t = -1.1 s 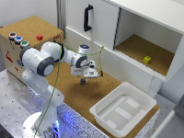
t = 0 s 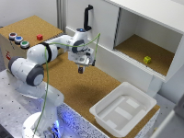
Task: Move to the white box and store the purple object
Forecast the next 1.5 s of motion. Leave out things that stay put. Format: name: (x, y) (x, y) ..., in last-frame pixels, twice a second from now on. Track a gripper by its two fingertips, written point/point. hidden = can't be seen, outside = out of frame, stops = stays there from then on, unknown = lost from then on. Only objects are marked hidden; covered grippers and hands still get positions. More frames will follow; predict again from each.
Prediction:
small purple object: (81, 71) (85, 72) (93, 83) (104, 96)
gripper: (84, 66)/(80, 66) (88, 67)/(84, 66) (96, 78)/(92, 77) (107, 91)/(103, 90)

